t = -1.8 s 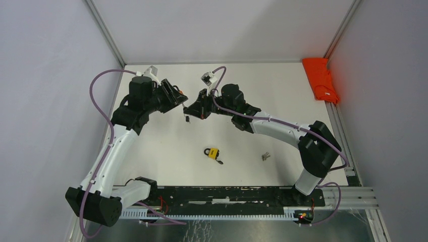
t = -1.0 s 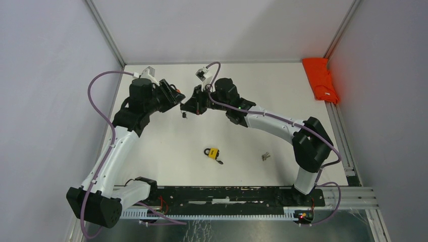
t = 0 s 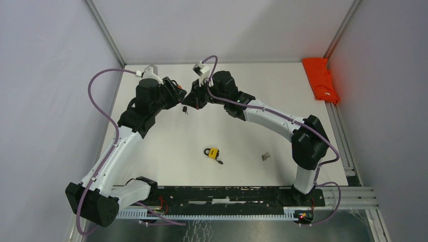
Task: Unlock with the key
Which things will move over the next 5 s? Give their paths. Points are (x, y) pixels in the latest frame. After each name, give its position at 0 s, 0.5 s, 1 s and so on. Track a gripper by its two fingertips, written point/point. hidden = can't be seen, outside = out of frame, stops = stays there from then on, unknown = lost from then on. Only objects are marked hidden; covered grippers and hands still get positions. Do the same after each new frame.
orange padlock: (177, 86) (185, 87) (193, 93) (200, 102) (202, 106) (203, 108) (204, 109) (206, 109) stops
black-headed keys: (185, 107) (192, 109) (198, 113) (202, 120) (203, 124) (202, 126) (201, 127) (203, 127) stops
robot's left gripper: (179, 97)/(187, 93) (188, 97)/(195, 95) (192, 99)/(198, 97) (199, 109)/(206, 108) (200, 112)/(207, 111) (200, 115)/(207, 115) (200, 115)/(207, 115) (204, 116)/(210, 116) (206, 114)/(212, 116) (204, 114)/(210, 115) (204, 112)/(210, 113)
robot's right gripper: (182, 100)/(182, 100) (190, 103)/(190, 103) (193, 106)/(193, 106) (218, 106)/(218, 106) (204, 88)/(204, 88) (197, 93)/(197, 93) (208, 104)/(208, 104) (206, 91)/(206, 91) (204, 97)/(204, 97) (206, 105)/(206, 105) (209, 106)/(209, 106)

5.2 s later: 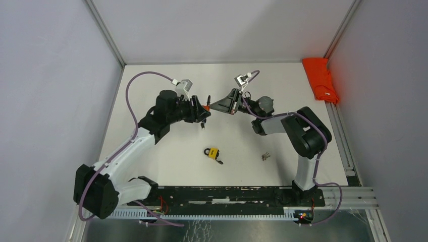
orange padlock: (207, 107) (207, 110) hidden (221, 111) (224, 110) (222, 109) (221, 109) (220, 110) (221, 111) hidden hidden
black-headed keys: (203, 124) (205, 124) (209, 123) (216, 124) (218, 124) (216, 122) (214, 123) (212, 125) (211, 129) (214, 134) (217, 129)
robot's left gripper: (203, 112)/(210, 113) (203, 116)/(210, 115) (212, 112)/(219, 112) (216, 113)/(224, 114) (219, 112)/(227, 114) (217, 111)/(225, 114) (213, 112)/(221, 114) (214, 112)/(222, 115) (212, 114)/(220, 117) (214, 121)/(221, 124) (215, 118)/(222, 121)
robot's right gripper: (210, 106)/(210, 106) (213, 107)/(213, 107) (227, 102)/(227, 102) (228, 94)/(228, 94) (222, 94)/(222, 94) (222, 102)/(222, 102) (229, 90)/(229, 90) (219, 93)/(219, 93) (222, 104)/(222, 104) (224, 118)/(224, 118) (229, 121)/(229, 121)

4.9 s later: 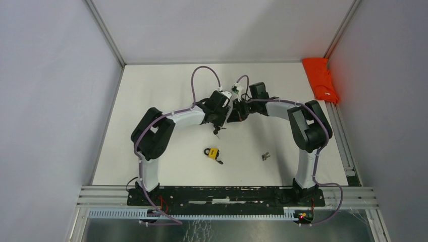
black-headed keys: (217, 130) (215, 119) (213, 113) (216, 114) (216, 114) (216, 114) (216, 114) (216, 114) (216, 114) (216, 114) hidden
small silver keys: (266, 156) (266, 156) (266, 156) (266, 156) (266, 156) hidden hidden hidden (259, 139) (249, 138) (243, 139)
robot's left gripper: (215, 119)/(222, 122) (214, 106)/(221, 108) (211, 104)/(219, 106) (211, 93)/(222, 95) (206, 106)/(217, 109) (202, 109)/(213, 112) (202, 111)/(213, 113) (203, 113)/(214, 115) (209, 115)/(218, 118) (227, 126)/(233, 132) (237, 134)/(235, 143)
robot's right gripper: (228, 121)/(228, 121) (241, 112)/(241, 112) (243, 117)/(245, 116) (247, 120)/(251, 118) (254, 148)/(259, 145) (259, 158)/(264, 155) (263, 160)/(268, 159) (266, 158)/(266, 158) (262, 145)/(262, 145) (250, 136)/(250, 136) (240, 139)/(240, 139)

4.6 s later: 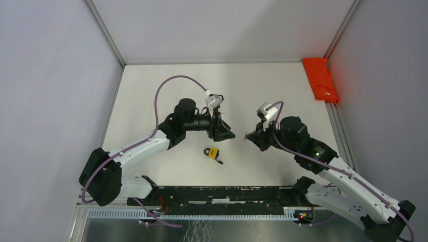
small silver keys: (245, 138) (241, 139) (238, 140) (238, 141) (241, 143) (241, 142) (240, 140) (239, 140) (238, 140) (238, 136) (237, 136)
robot's left gripper: (231, 129)/(235, 135) (238, 138)/(235, 147) (237, 148)/(237, 150) (238, 148)/(238, 148) (238, 146)/(238, 146) (237, 146)/(237, 146) (236, 143)/(236, 143) (235, 142)/(235, 142) (235, 142)/(235, 142) stops
robot's right gripper: (247, 136)/(247, 136) (238, 139)/(238, 139) (237, 139)/(237, 139) (240, 140)/(240, 140) (244, 142)/(244, 142) (243, 148)/(245, 145) (244, 137)/(249, 130) (235, 138)/(239, 132) (236, 143)/(238, 139) (240, 141)/(243, 136) (237, 136)/(240, 132)

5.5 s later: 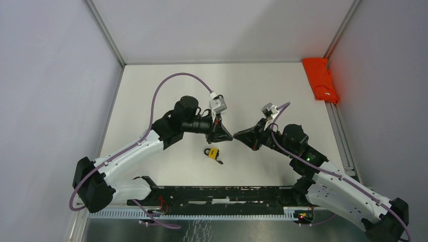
small silver keys: (235, 137) (237, 137) (239, 136) (238, 138) (237, 139) (237, 138) (236, 128) (231, 125) stops
robot's left gripper: (233, 138)/(233, 138) (233, 137)/(233, 138) (235, 139)/(235, 139) (237, 138)/(237, 138) (233, 130)/(233, 130) (227, 135)/(229, 138) (228, 127)/(230, 137) (231, 123)/(235, 134) (235, 125)/(239, 135) (235, 126)/(237, 132) (236, 128)/(236, 128)
robot's right gripper: (235, 135)/(235, 135) (238, 134)/(238, 134) (240, 134)/(240, 134) (240, 135)/(240, 135) (240, 138)/(240, 138) (240, 133)/(240, 133) (238, 122)/(238, 122) stops

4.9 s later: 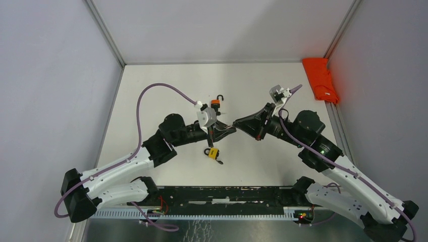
small silver keys: (231, 126) (233, 127) (235, 130) (234, 134) (236, 141) (235, 146) (234, 146) (235, 145) (240, 141) (248, 144) (247, 150)
robot's left gripper: (236, 129)/(236, 129) (232, 128)/(232, 128) (230, 129)/(230, 129) (229, 130)/(229, 130) (232, 138)/(232, 138) (230, 143)/(230, 143) (230, 143)/(230, 143) (230, 143)/(230, 143) (226, 131)/(228, 139) (218, 140)/(224, 147) (209, 145)/(219, 150)
robot's right gripper: (235, 121)/(235, 121) (239, 124)/(239, 124) (239, 129)/(240, 127) (243, 128)/(245, 125) (232, 134)/(233, 131) (231, 141)/(231, 138) (231, 144)/(231, 144) (232, 143)/(232, 143) (238, 139)/(238, 139) (248, 139)/(248, 139) (247, 149)/(247, 149)

